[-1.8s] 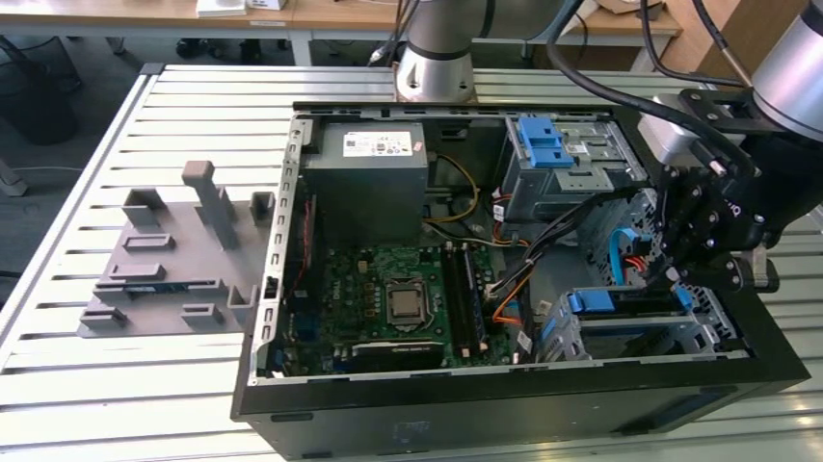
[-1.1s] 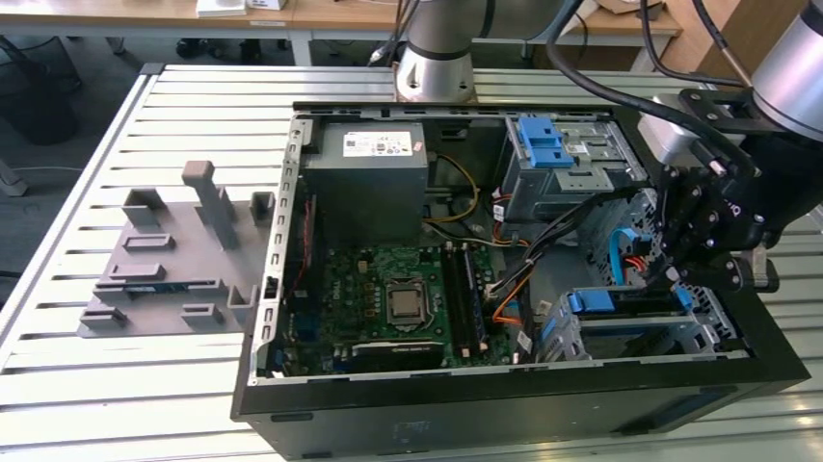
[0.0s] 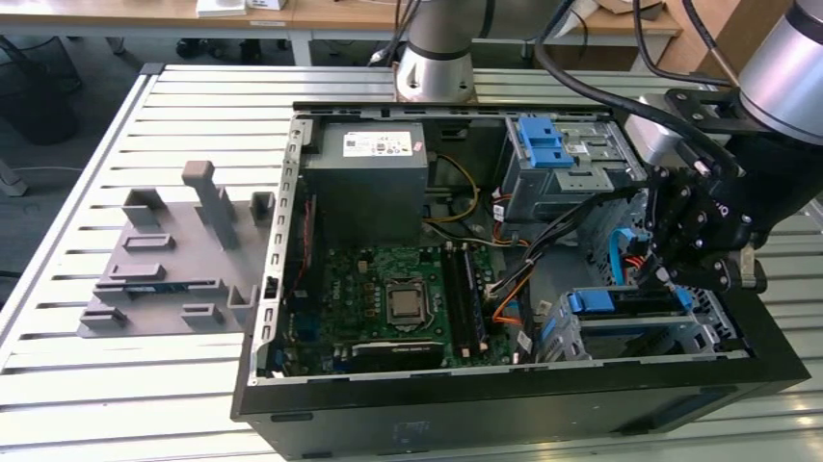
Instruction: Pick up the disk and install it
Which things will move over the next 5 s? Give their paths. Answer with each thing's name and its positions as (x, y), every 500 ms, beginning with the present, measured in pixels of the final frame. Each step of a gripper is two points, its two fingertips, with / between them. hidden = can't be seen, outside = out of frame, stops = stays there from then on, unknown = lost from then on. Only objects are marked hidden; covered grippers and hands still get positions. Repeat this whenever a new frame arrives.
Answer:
black robot gripper: (639, 286)/(635, 273) (640, 285)/(636, 272) (644, 281)/(640, 269) (649, 275)/(645, 263) (653, 268)/(649, 258) (656, 266)/(652, 256) (656, 264)/(653, 254) (655, 262)/(651, 252) (654, 261)/(650, 251) (650, 259)/(647, 248) (647, 256)/(643, 246)

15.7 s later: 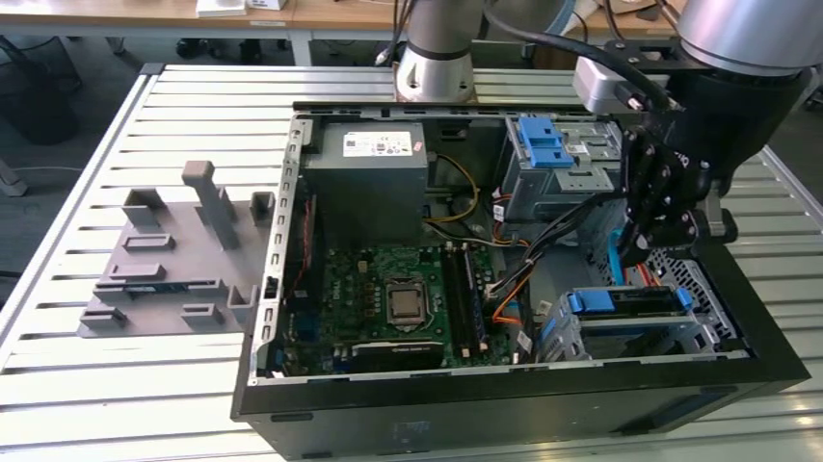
black robot gripper: (624, 264)/(619, 246) (622, 265)/(617, 248) (620, 264)/(615, 249) (618, 259)/(614, 248) (619, 264)/(615, 253) (621, 272)/(617, 261) (621, 273)/(617, 262) (622, 280)/(618, 268) (624, 284)/(620, 273) (625, 287)/(621, 276) (626, 291)/(622, 280)

